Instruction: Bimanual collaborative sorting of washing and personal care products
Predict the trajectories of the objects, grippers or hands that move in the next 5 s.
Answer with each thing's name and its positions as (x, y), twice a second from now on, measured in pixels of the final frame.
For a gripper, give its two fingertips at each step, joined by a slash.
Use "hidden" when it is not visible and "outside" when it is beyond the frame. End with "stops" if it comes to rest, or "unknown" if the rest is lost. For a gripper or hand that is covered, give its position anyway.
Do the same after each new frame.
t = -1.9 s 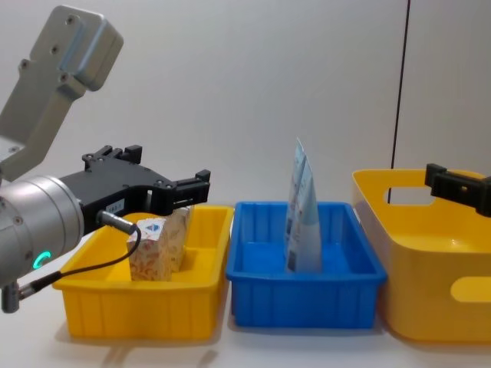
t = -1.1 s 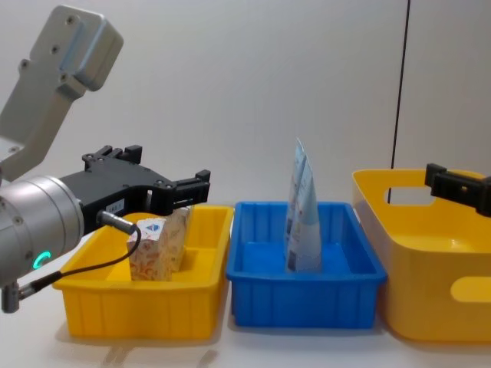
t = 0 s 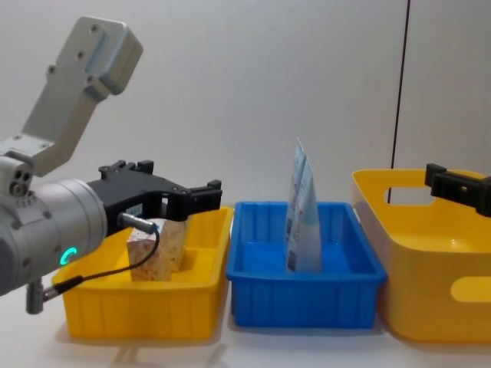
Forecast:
white box with red floral pattern: (150, 252) (150, 252) (150, 252) (150, 252) (150, 252) (151, 252) (151, 252) (150, 253) (149, 247) (146, 214) (143, 180)
left gripper: (148, 168)/(216, 189) (144, 195)/(213, 209) (135, 212)/(204, 224) (124, 224)/(192, 234) (114, 229)/(179, 236) (111, 235)/(174, 240) (109, 242)/(169, 245) (122, 244)/(165, 247) (131, 238)/(162, 242) (128, 199)/(160, 204) (125, 159)/(157, 167)

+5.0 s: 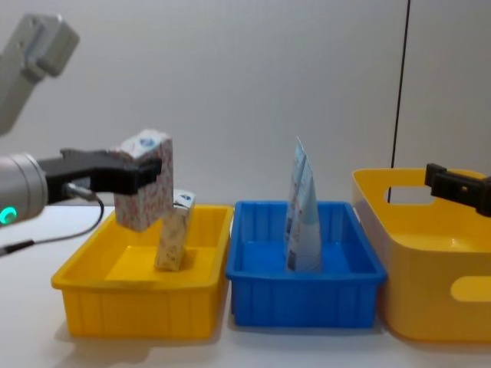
white box with red floral pattern: (143, 180) (157, 136) (196, 127) (262, 152) (323, 199) (331, 214) (334, 217) stops
left gripper: (125, 159)/(157, 167) (136, 116)/(171, 123) (178, 100)/(209, 112) (248, 115)/(273, 134) (313, 155)/(335, 177) (324, 168)/(344, 192) (327, 170)/(347, 194) stops
right gripper: (430, 175)/(489, 163) (430, 175)/(489, 163) (430, 175)/(489, 163) (430, 175)/(489, 163) (430, 175)/(489, 163) (430, 175)/(489, 163) (430, 175)/(489, 163) (429, 171)/(489, 159) (435, 172)/(486, 157) (458, 182)/(486, 161) (489, 198)/(489, 169)

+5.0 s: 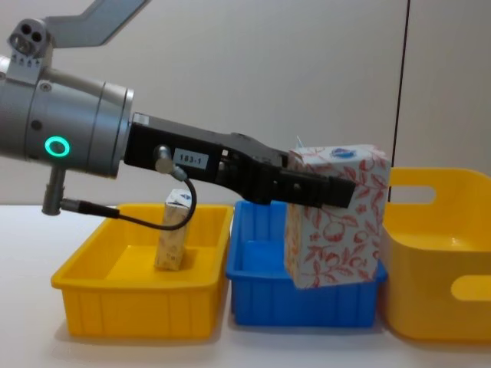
white box with red floral pattern: (336, 216) (336, 216) (336, 216) (335, 216) (315, 211) (301, 203) (305, 203) (313, 205) (314, 198) (315, 189) (317, 181)
left gripper: (330, 169)/(350, 193) (330, 169)/(350, 193) (330, 169)/(350, 193) (330, 169)/(350, 193) (327, 167)/(347, 191) (327, 165)/(347, 188) (333, 164)/(353, 189) (340, 165)/(361, 190) (341, 158)/(362, 183) (341, 149)/(362, 173) (341, 141)/(363, 164)
right gripper: (489, 198)/(489, 169) (460, 208)/(467, 176) (428, 217)/(442, 182) (393, 228)/(407, 189) (360, 238)/(373, 195) (338, 235)/(350, 188) (365, 237)/(371, 189) (404, 240)/(402, 192) (408, 246)/(404, 198) (406, 249)/(401, 202) (385, 247)/(383, 202)

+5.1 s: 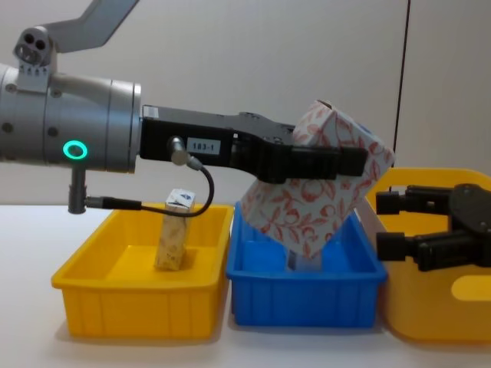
white box with red floral pattern: (317, 179) (328, 176) (338, 175) (341, 175) (343, 173) (342, 171) (345, 169) (348, 166) (354, 161) (359, 161) (373, 163)
left gripper: (341, 139)/(363, 163) (351, 136)/(374, 159) (359, 134)/(382, 156) (362, 134)/(386, 155) (364, 133)/(388, 154) (364, 129)/(387, 151) (366, 129)/(390, 149) (365, 128)/(391, 150) (358, 129)/(399, 158) (354, 132)/(402, 163) (354, 132)/(402, 163)
right gripper: (381, 246)/(380, 202) (367, 243)/(366, 201) (350, 235)/(353, 193) (332, 234)/(338, 194) (316, 232)/(324, 193) (309, 223)/(318, 188) (311, 213)/(321, 184) (317, 207)/(322, 184) (323, 201)/(323, 182) (328, 201)/(328, 182) (342, 205)/(339, 184)

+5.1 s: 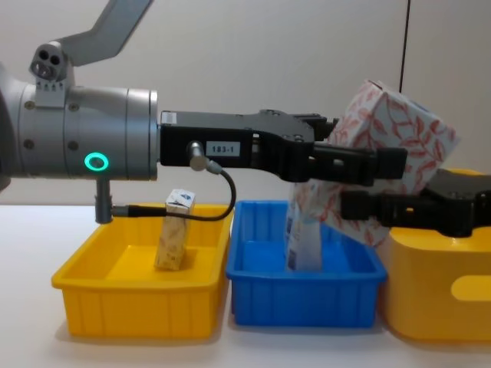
white box with red floral pattern: (376, 163) (414, 165) (462, 164) (487, 156) (489, 148) (488, 152) (476, 178) (461, 208) (449, 229) (443, 238) (443, 238)
left gripper: (354, 132)/(402, 163) (354, 132)/(402, 163) (354, 132)/(402, 163) (354, 132)/(402, 163) (354, 132)/(402, 163) (354, 132)/(402, 163) (354, 132)/(402, 163) (354, 132)/(402, 163) (349, 130)/(398, 162) (338, 127)/(387, 159) (320, 119)/(369, 153)
right gripper: (344, 205)/(341, 185) (382, 206)/(374, 185) (431, 205)/(420, 184) (465, 194)/(458, 175) (470, 182)/(480, 167) (460, 181)/(480, 170) (449, 183)/(474, 176) (438, 187)/(466, 181) (423, 189)/(461, 185) (400, 189)/(459, 184) (386, 171)/(440, 168)

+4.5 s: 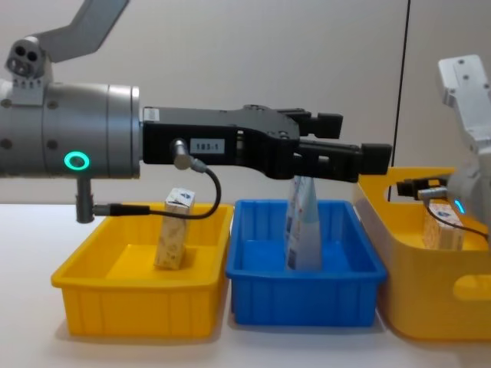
left gripper: (338, 127)/(387, 159) (320, 119)/(369, 153) (303, 112)/(351, 146) (298, 110)/(346, 144) stops
right gripper: (400, 189)/(459, 184) (386, 171)/(440, 168) (371, 153)/(422, 152) (371, 147)/(419, 146) (384, 146)/(425, 144) (384, 153)/(420, 149) (370, 165)/(404, 161) (333, 186)/(370, 181) (299, 201)/(344, 194) (281, 199)/(332, 192) (281, 195)/(329, 187)

